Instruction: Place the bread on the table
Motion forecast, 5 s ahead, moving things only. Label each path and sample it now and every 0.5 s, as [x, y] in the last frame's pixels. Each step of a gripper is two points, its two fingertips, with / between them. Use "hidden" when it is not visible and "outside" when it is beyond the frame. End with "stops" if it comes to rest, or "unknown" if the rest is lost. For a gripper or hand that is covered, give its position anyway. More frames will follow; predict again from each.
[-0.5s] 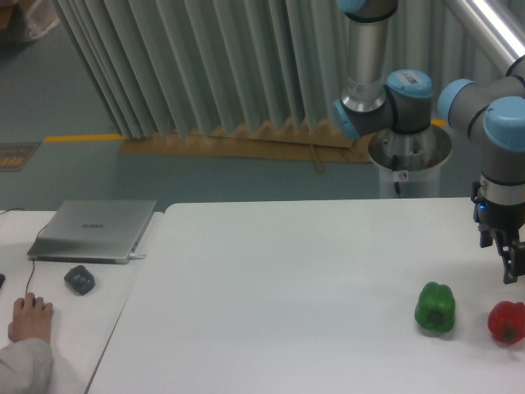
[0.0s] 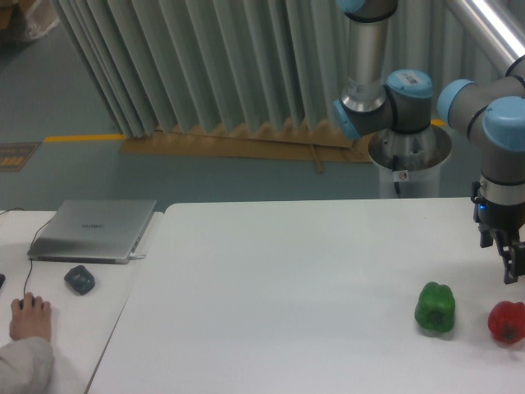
gripper: [513, 276]/[489, 244] outside/[503, 242] outside outside outside outside outside outside outside outside outside

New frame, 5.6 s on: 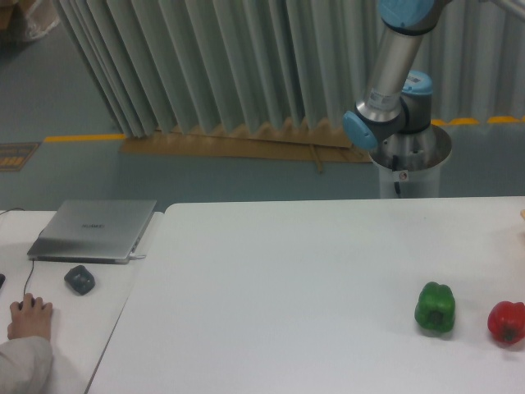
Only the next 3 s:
golden triangular bread: [523, 215] [523, 215] [523, 215] [523, 265] [486, 273] [481, 269] [481, 281]
gripper: outside outside outside outside [491, 267]/[484, 258] [489, 262]/[482, 253] [495, 270]/[480, 249]

